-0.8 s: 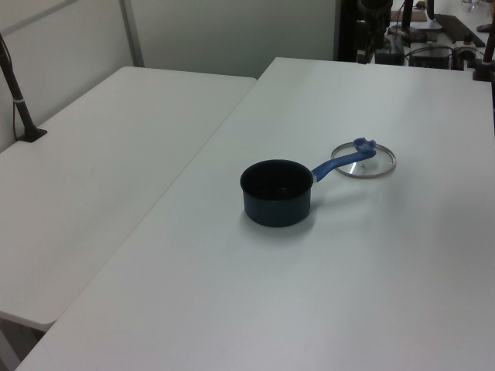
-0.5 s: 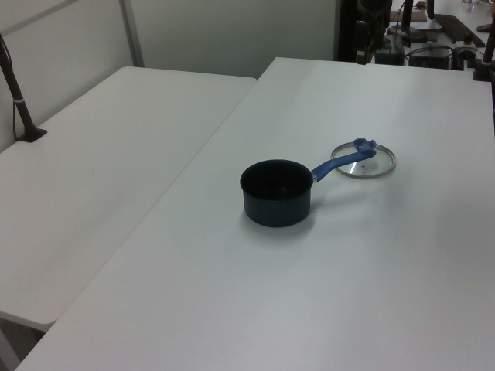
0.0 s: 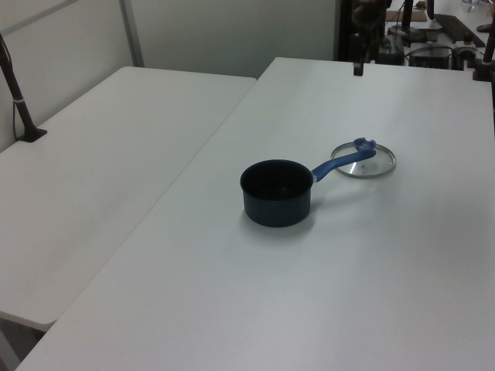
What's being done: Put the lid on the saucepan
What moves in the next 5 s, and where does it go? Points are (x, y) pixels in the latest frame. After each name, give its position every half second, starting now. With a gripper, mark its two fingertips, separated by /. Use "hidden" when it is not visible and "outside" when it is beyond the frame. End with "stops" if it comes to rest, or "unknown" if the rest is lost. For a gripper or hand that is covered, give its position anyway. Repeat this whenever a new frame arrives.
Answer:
glass lid with blue knob: (364, 158) (364, 158) (364, 158) (363, 156) (354, 132) (335, 105) (299, 137) (283, 166) (277, 173) stops
gripper: (372, 61)/(358, 76) (361, 118)/(349, 134) (368, 141)/(357, 156) (369, 144)/(361, 154) (363, 122)/(354, 132) (346, 86)/(335, 93) (303, 122)/(292, 131) (290, 151)/(279, 162) (285, 158)/(274, 170) (285, 160)/(273, 172) (288, 153)/(270, 171)

